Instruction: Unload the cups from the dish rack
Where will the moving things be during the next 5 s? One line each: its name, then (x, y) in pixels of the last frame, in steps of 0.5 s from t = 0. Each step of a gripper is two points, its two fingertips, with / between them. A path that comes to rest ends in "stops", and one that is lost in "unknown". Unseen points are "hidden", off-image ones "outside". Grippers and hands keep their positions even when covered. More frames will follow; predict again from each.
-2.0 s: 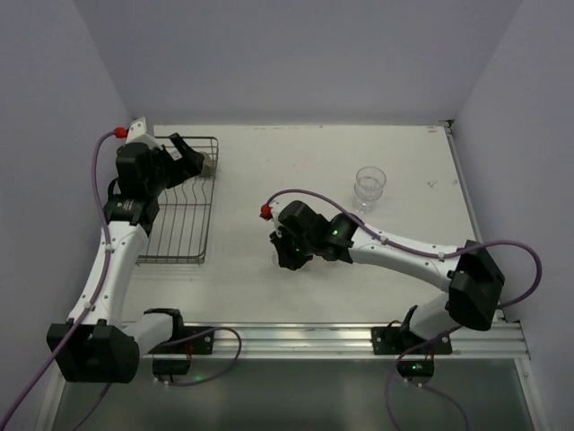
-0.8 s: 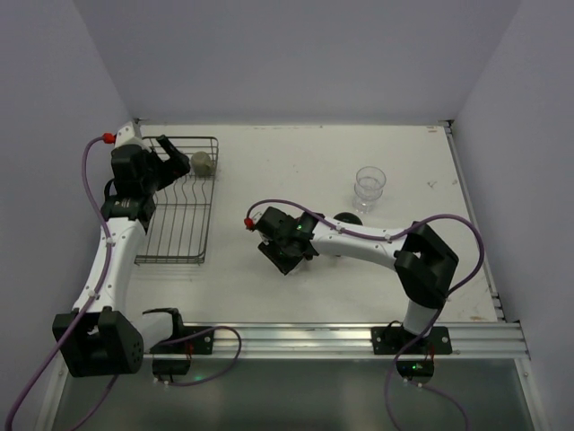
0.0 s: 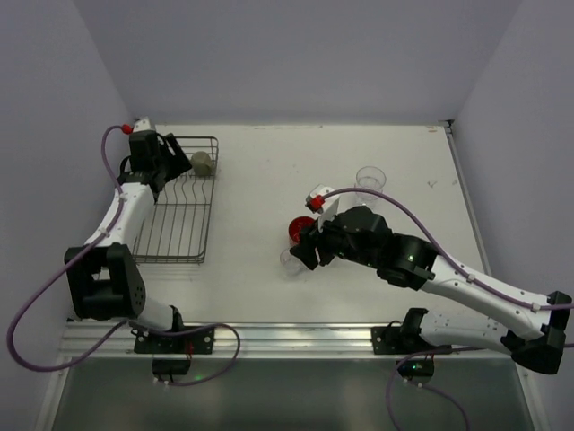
small clear glass: hidden (180, 164) (180, 164) (178, 152) (212, 166) (247, 199) (261, 212) (263, 212) (269, 215) (273, 218) (292, 239)
robot's left gripper: (169, 171)/(189, 160) (166, 159)/(187, 150) (170, 156)/(187, 150) (170, 150)/(184, 145) (191, 144)/(204, 138) (236, 196)/(241, 195) (250, 205)/(253, 205) (249, 204)/(252, 203) (259, 207)/(260, 207) (258, 205)/(264, 206) (204, 195)/(232, 194)
robot's right gripper: (290, 249)/(303, 236) (292, 251)/(304, 240) (288, 251)/(300, 239) (286, 240)/(301, 227) (277, 231)/(289, 220) (268, 223)/(276, 216) (264, 223)/(270, 216) (280, 227)/(285, 220) (272, 227)/(278, 221) (267, 225)/(267, 224) (291, 246)/(293, 246)

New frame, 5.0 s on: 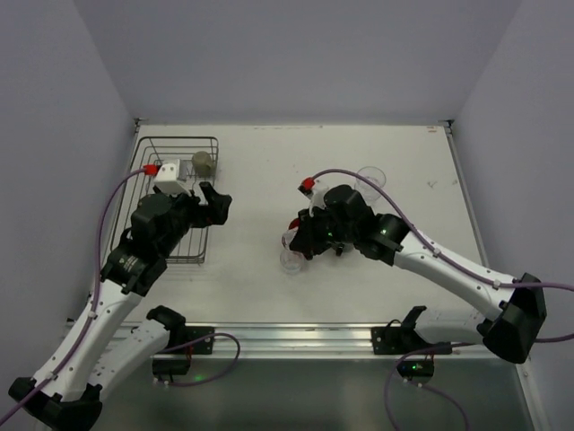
small clear glass: (293, 241) (292, 252) (291, 257) stops
small beige mug: (203, 163) (203, 163) (203, 163) (203, 163) (203, 163) (203, 163) (203, 163) (203, 163) (203, 163) (197, 149) (211, 151)
robot's left gripper: (201, 197)/(231, 196) (184, 206)/(216, 205) (181, 207)/(214, 207) (177, 207)/(211, 205) (188, 191)/(219, 185) (187, 149)/(211, 140) (189, 155)/(210, 148) (190, 157)/(211, 151) (192, 159)/(210, 154) (182, 140)/(201, 135) (197, 147)/(213, 138)
robot's right gripper: (291, 246)/(293, 245) (286, 256)/(288, 255) (287, 262)/(289, 261) (276, 264)/(290, 252) (290, 247)/(306, 235) (303, 262)/(315, 252) (305, 260)/(316, 250) (302, 260)/(313, 251) (300, 261)/(312, 251) (282, 256)/(293, 247) (265, 225)/(273, 218)

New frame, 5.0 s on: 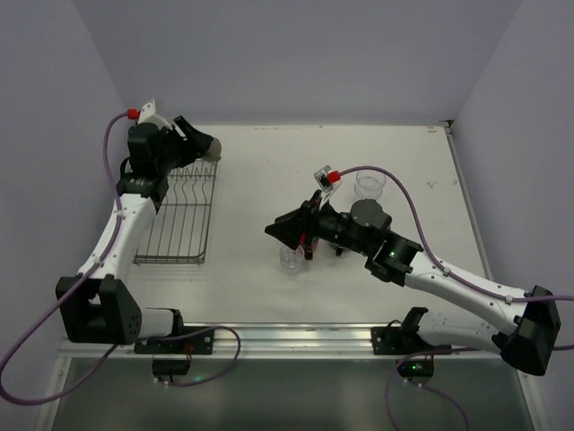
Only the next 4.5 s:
small beige mug: (210, 149) (240, 189) (247, 194) (255, 200) (268, 209) (341, 213) (383, 224) (377, 236) stops
robot's left gripper: (195, 145)/(211, 137) (232, 182)/(238, 180) (240, 185)/(244, 187) (249, 191)/(251, 193) (250, 197)/(252, 200) (219, 188)/(240, 200) (231, 220)/(251, 242) (228, 220)/(249, 242) (228, 219)/(250, 238) (218, 191)/(244, 209)
robot's right gripper: (266, 228)/(274, 220) (252, 216)/(258, 210) (258, 207)/(263, 202) (257, 206)/(259, 203) (257, 205)/(257, 205) (331, 200)/(332, 200) (379, 226)/(380, 227) (368, 233)/(371, 234) (362, 211)/(388, 220) (427, 218)/(458, 215)

